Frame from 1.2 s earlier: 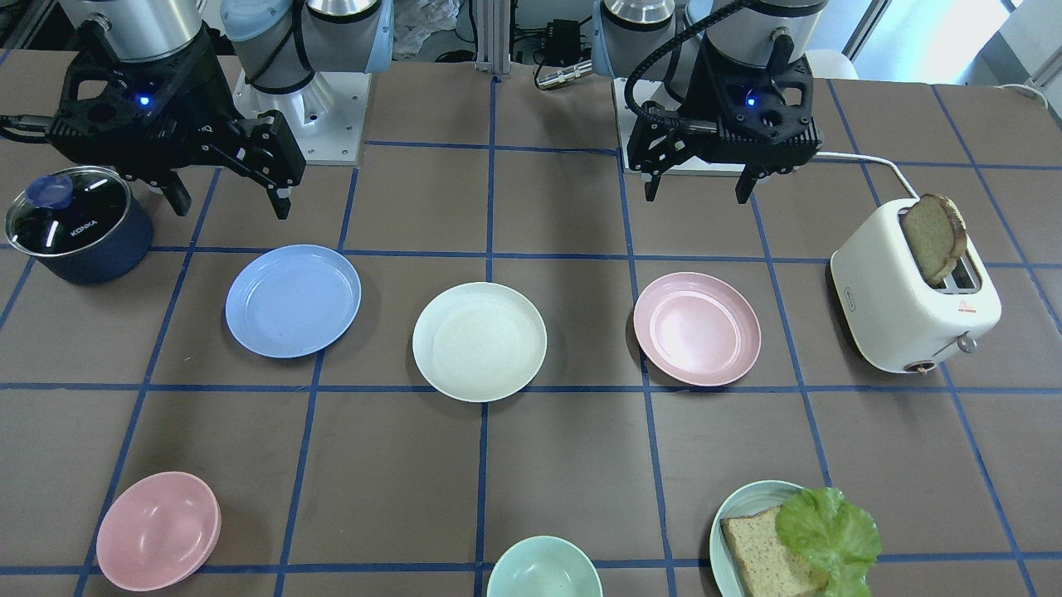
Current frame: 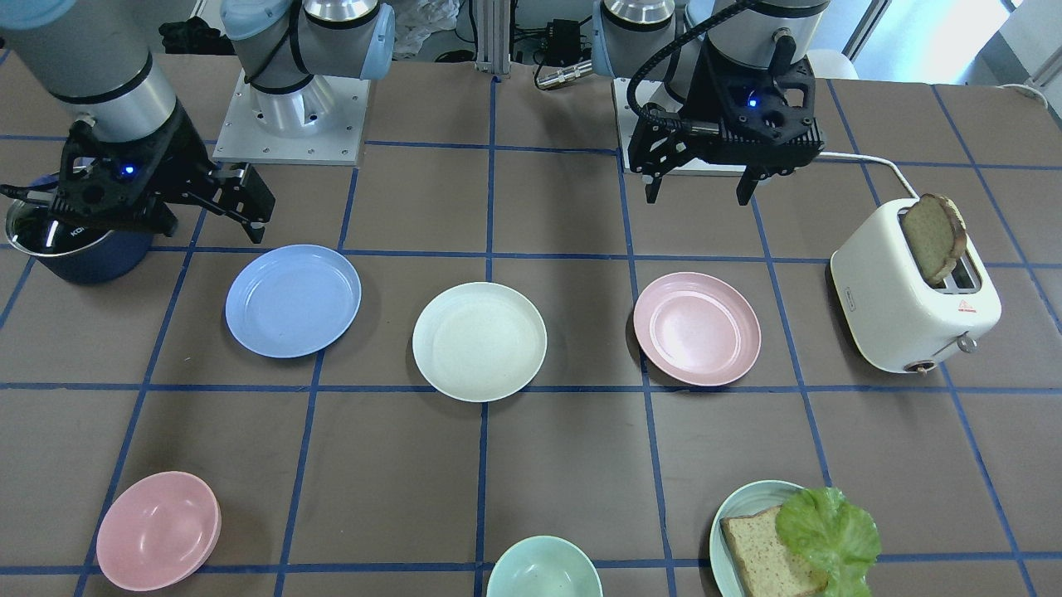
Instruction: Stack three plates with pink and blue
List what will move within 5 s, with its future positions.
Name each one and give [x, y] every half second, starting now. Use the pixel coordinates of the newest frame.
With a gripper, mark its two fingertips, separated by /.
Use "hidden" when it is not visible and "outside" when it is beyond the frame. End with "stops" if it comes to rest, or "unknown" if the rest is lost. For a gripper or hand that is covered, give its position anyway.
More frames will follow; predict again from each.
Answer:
robot's right gripper: [260, 238]/[181, 231] [218, 267]/[150, 263] [239, 280]/[178, 278] [245, 289]/[186, 287] [249, 296]/[192, 295] stops

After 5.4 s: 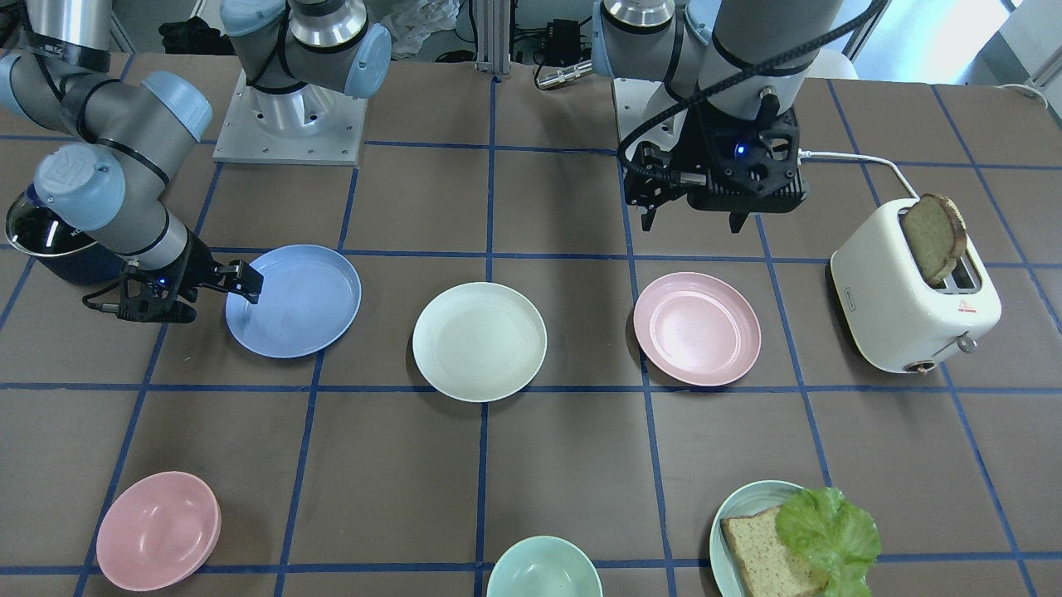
blue plate: [294, 300] [295, 300] [296, 300] [295, 301] [291, 303] [275, 307] [257, 312] [243, 315] [237, 313] [231, 312] [229, 312]
pink plate: [697, 328] [697, 328] [697, 328] [697, 328] [697, 328] [699, 328] [702, 328] [699, 331] [687, 337] [675, 344] [625, 348]
robot's left gripper: [720, 250]/[642, 249] [685, 309]/[619, 307] [672, 326]/[616, 324] [672, 330]/[631, 329] [667, 326]/[634, 327] [662, 325]/[631, 329] [654, 326]/[634, 330] [644, 328]/[642, 329] [638, 334]/[636, 335] [617, 339]/[615, 339] [553, 353]/[551, 353]
robot's right gripper: [255, 299]/[199, 297] [261, 297]/[206, 296] [255, 299]/[223, 298] [237, 301]/[234, 301] [232, 300]/[228, 300] [207, 306]/[204, 306] [191, 304]/[188, 304] [174, 300]/[171, 300] [163, 297]/[160, 297] stops

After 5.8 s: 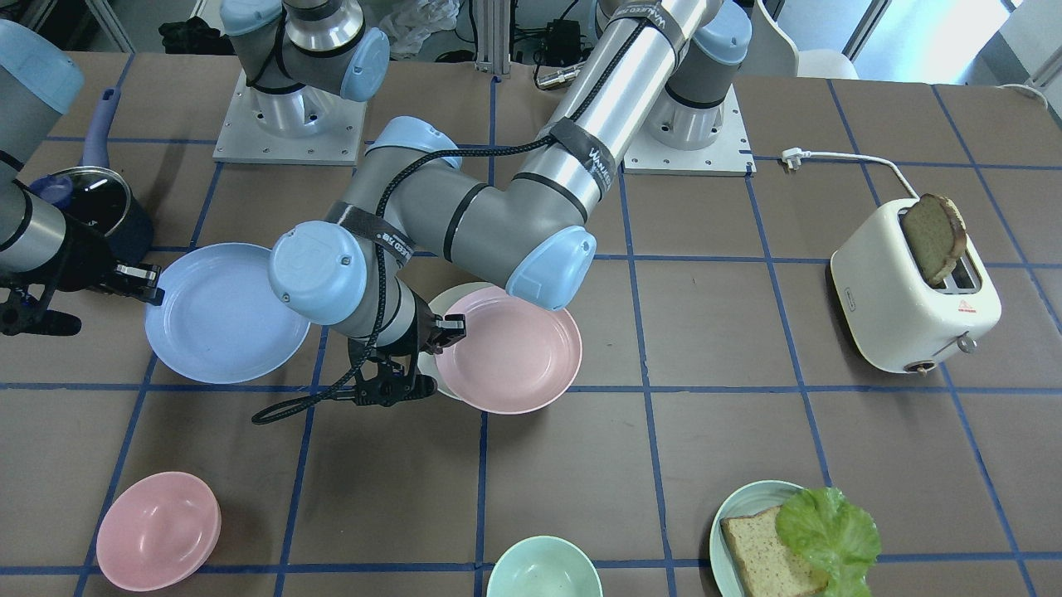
blue plate: [227, 312] [227, 312] [227, 312] [227, 312] [228, 312] [232, 313] [235, 313] [265, 316] [297, 318] [338, 320] [384, 321]
pink plate: [508, 350] [495, 340] [483, 332] stops
robot's left gripper: [440, 349]/[438, 349] [421, 333]/[419, 333] [417, 332]/[415, 332] [418, 334]/[416, 335] [416, 337]/[414, 337] [419, 336]/[410, 337] [439, 311]/[386, 320] [457, 285]/[391, 294] [521, 266]/[446, 273] [601, 236]/[529, 245] [640, 211]/[573, 221]
robot's right gripper: [161, 298]/[158, 298] [159, 297]/[156, 297] [158, 297]/[155, 297] [159, 297]/[156, 296] [159, 297]/[156, 297] [161, 297]/[158, 297] [167, 296]/[164, 296] [200, 288]/[197, 288] [242, 297]/[239, 296] [275, 295]/[272, 294] [325, 292]/[322, 291]

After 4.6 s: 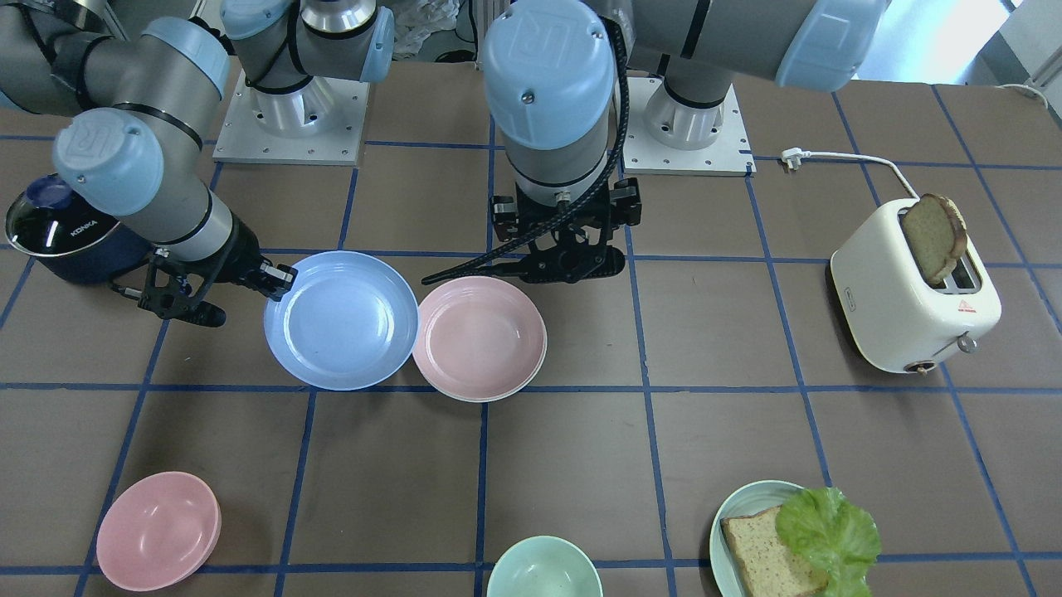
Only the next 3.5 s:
blue plate: [342, 320] [389, 321] [437, 322] [455, 326] [467, 333] [478, 338] stops
robot's left gripper: [607, 232]/[536, 241] [643, 209]/[575, 220] [665, 194]/[599, 205] [654, 196]/[583, 202] [649, 199]/[576, 200] [658, 197]/[582, 195] [672, 199]/[595, 192] [689, 203]/[612, 198]
robot's right gripper: [281, 294]/[277, 293] [331, 292]/[328, 291] [381, 292]/[378, 291] [399, 295]/[397, 294] [412, 297]/[408, 295] [420, 313]/[369, 296] [360, 307]/[286, 300] [305, 234]/[220, 234]

